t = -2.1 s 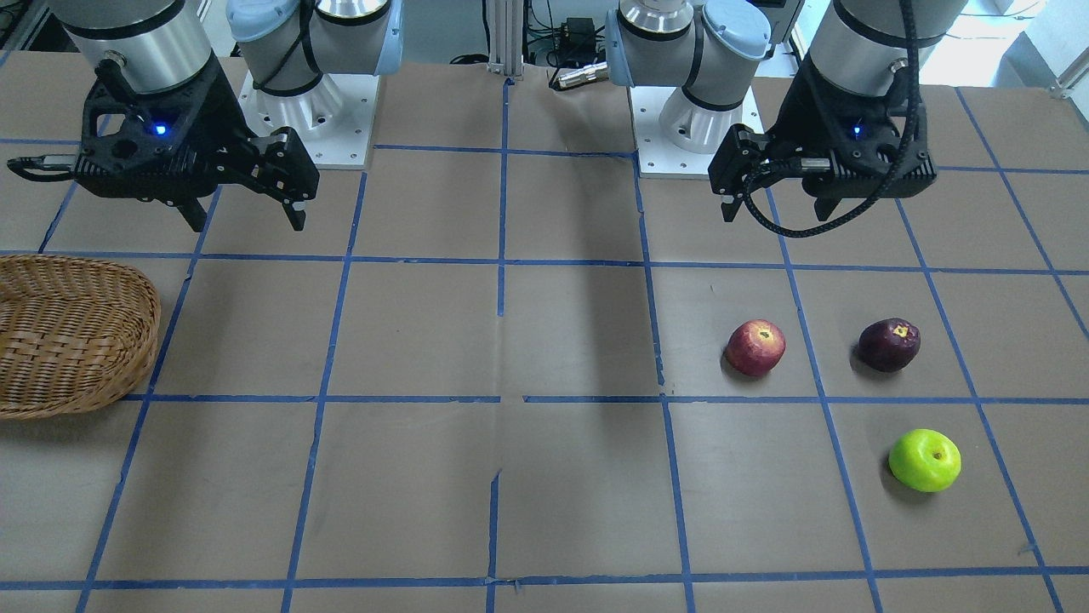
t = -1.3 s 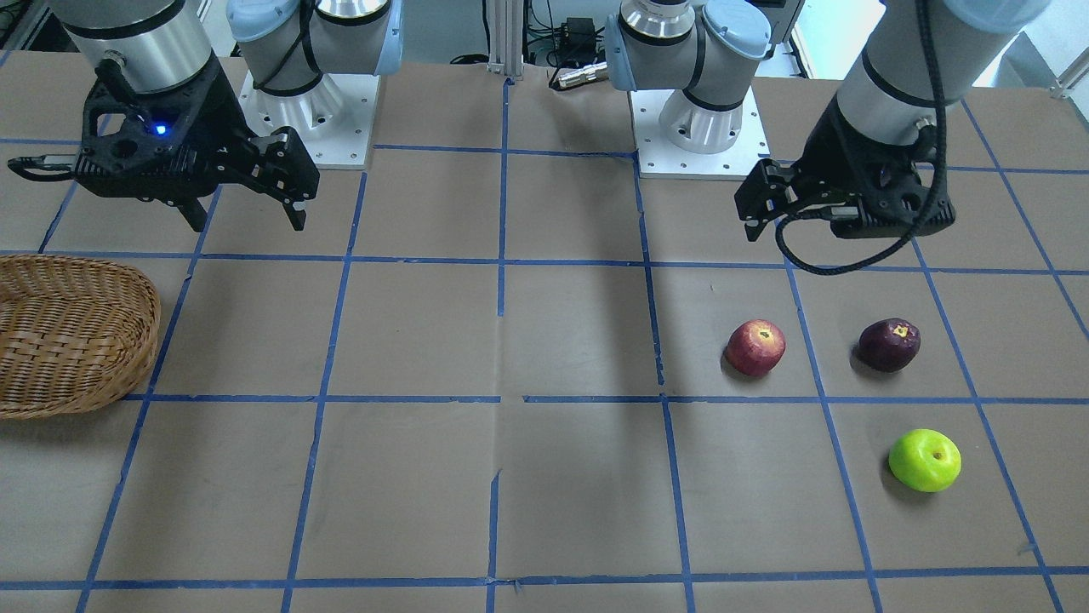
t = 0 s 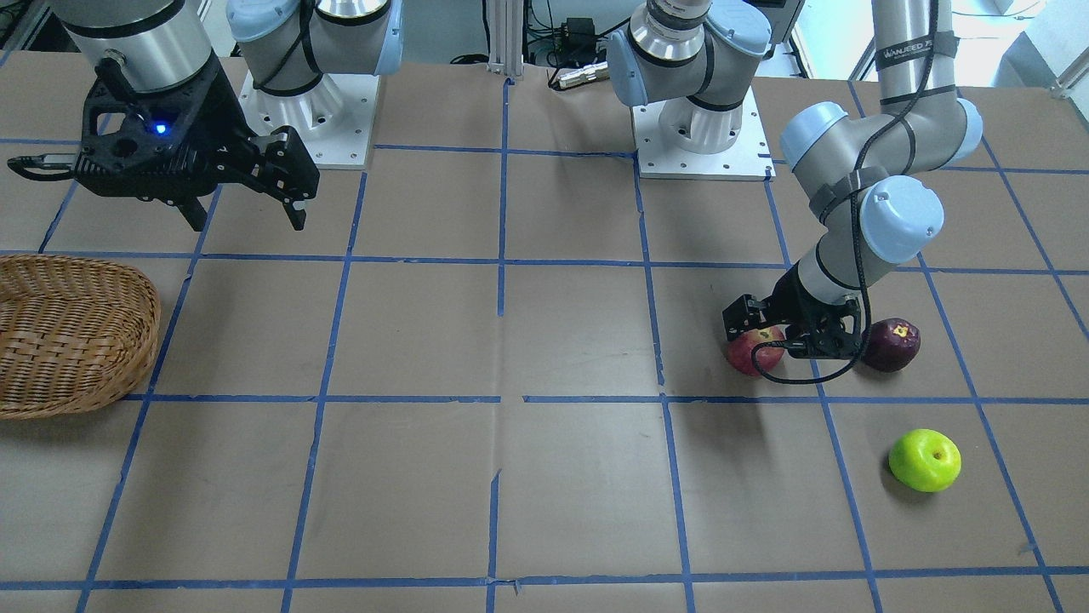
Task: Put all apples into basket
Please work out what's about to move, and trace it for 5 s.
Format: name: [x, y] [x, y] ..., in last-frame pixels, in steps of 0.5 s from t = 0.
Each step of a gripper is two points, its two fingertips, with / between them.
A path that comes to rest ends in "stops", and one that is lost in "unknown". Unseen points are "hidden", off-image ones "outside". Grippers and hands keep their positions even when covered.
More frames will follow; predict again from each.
red apple: [755, 347] [711, 356] [668, 365] [589, 376] [503, 389] [496, 395] [489, 402] [485, 405] [485, 405] [485, 405] [371, 401]
robot's left gripper: [784, 337]/[730, 336] [777, 349]/[726, 348] [756, 354]/[710, 357] [599, 366]/[548, 368] [519, 390]/[468, 390] [526, 405]/[462, 405] [682, 401]/[615, 402] [879, 354]/[815, 356] [941, 333]/[881, 331] [933, 339]/[876, 335] [920, 348]/[867, 346]
robot's right gripper: [298, 224]/[208, 225] [298, 224]/[208, 225] [298, 224]/[208, 225] [299, 224]/[209, 225] [299, 224]/[209, 224] [299, 223]/[209, 224] [340, 260]/[256, 256] [479, 354]/[406, 349] [511, 395]/[446, 392] [512, 408]/[454, 407] [477, 410]/[422, 410]

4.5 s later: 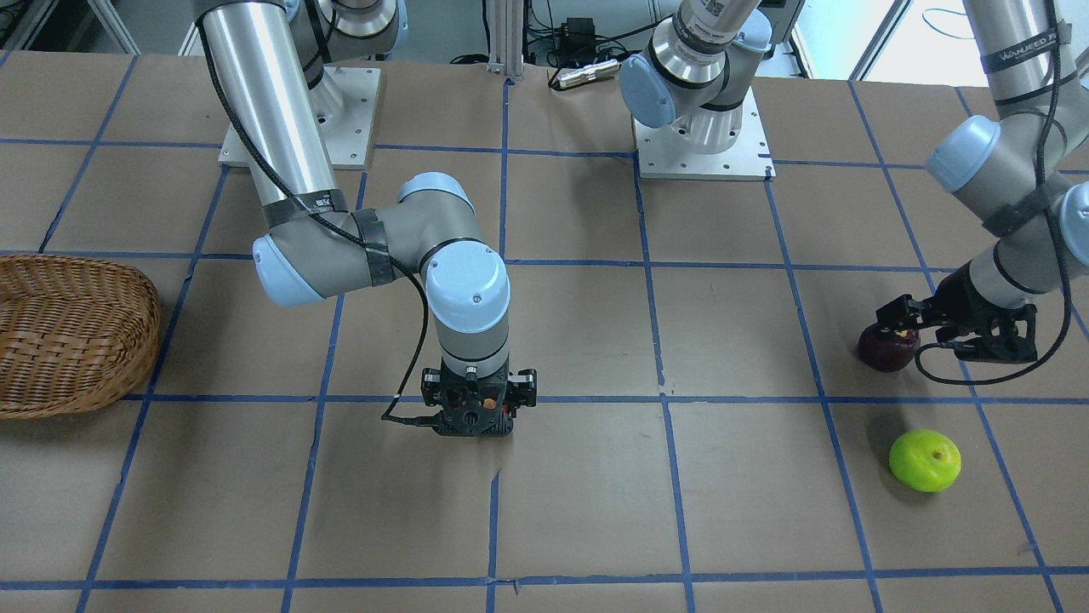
red apple: [485, 405] [360, 400] [272, 397] hidden hidden hidden hidden hidden hidden hidden hidden
dark purple apple: [888, 344] [888, 344] [874, 346] [826, 354] [699, 364] [544, 376] [522, 391] [504, 404] stops
robot's left gripper: [933, 340]/[877, 336] [919, 349]/[866, 347] [917, 350]/[868, 348] [887, 354]/[837, 352] [699, 368]/[645, 369] [564, 371]/[509, 375] [536, 394]/[484, 398] [544, 399]/[483, 402] [659, 402]/[598, 405] [884, 392]/[825, 394] [968, 430]/[902, 425]
robot's right gripper: [512, 409]/[454, 408] [468, 409]/[412, 410] [250, 376]/[180, 378] [26, 311]/outside outside outside [10, 310]/outside [197, 326]/[123, 334] [351, 348]/[282, 347] [479, 364]/[414, 358] [520, 378]/[457, 371]

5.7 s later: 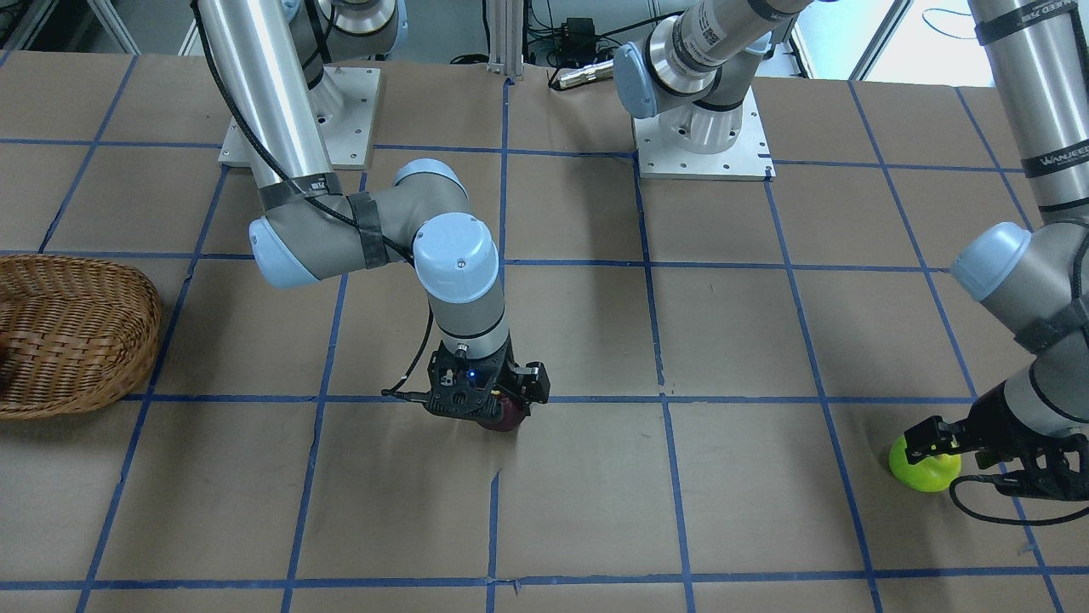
dark purple apple: [504, 404] [413, 396] [322, 389] [231, 382] [98, 347] [22, 330] [21, 340] [19, 351] stops
green apple: [924, 460] [916, 461] [909, 463] [901, 465] [694, 440] [557, 422] [536, 418] [516, 415] [502, 412] stops
robot's left gripper: [976, 464]/[911, 459] [964, 467]/[900, 462] [952, 467]/[892, 462] [943, 472]/[883, 465] [723, 440]/[663, 434] [545, 415]/[486, 417] [527, 414]/[470, 417] [541, 409]/[476, 413] [631, 396]/[559, 397] [777, 286]/[694, 275] [811, 213]/[724, 207]
robot's right gripper: [526, 407]/[466, 399] [525, 411]/[471, 405] [475, 405]/[417, 401] [285, 384]/[218, 385] [113, 342]/[45, 351] [43, 322]/outside [35, 343]/outside [28, 337]/outside [77, 332]/outside [275, 372]/[200, 381] [449, 408]/[379, 407]

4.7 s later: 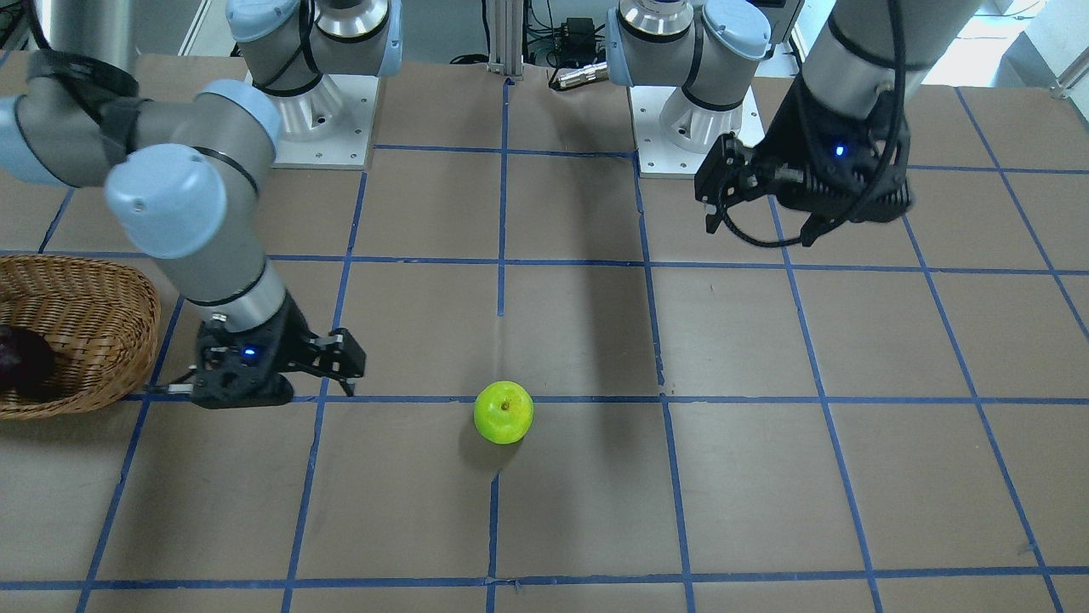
green apple: [502, 412] [502, 412] [502, 412] [502, 412] [502, 412] [399, 398] [260, 379] [121, 359] [72, 350] [55, 350] [62, 359]
robot's left gripper: [797, 242]/[711, 230] [821, 210]/[733, 208] stops
robot's right gripper: [350, 388]/[278, 393] [484, 411]/[416, 408] [509, 414]/[443, 409] [532, 417]/[469, 415] [532, 418]/[470, 416] [518, 420]/[462, 419] [356, 405]/[290, 405] [167, 364]/[97, 370] [99, 341]/[34, 353] [92, 343]/[15, 358] [107, 306]/[26, 318]

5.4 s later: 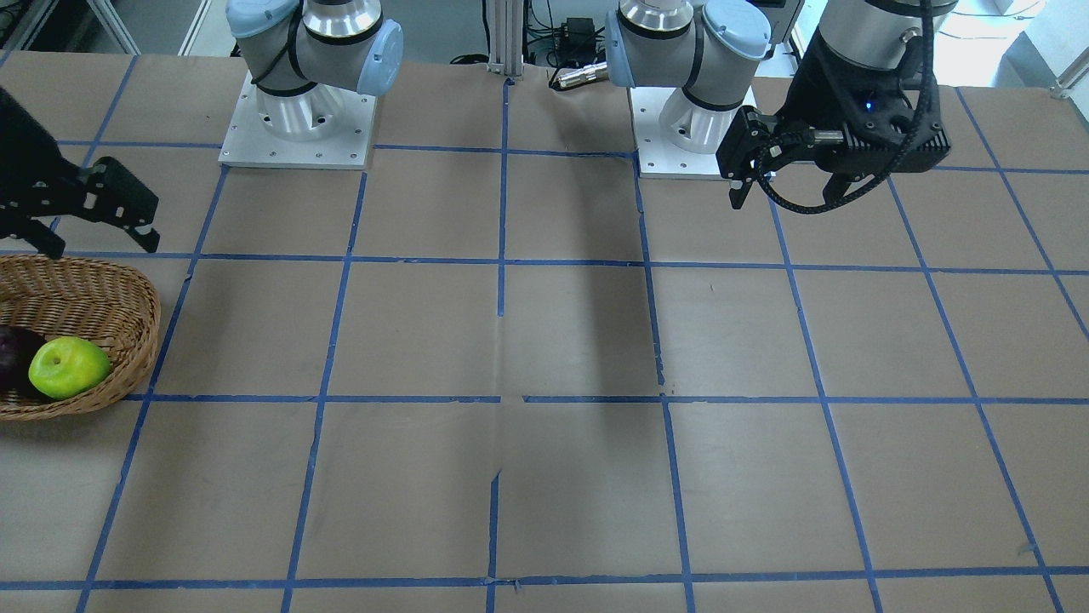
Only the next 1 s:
robot's right gripper: [154, 249]/[66, 255] [264, 214]/[173, 210] [279, 212]/[187, 208]

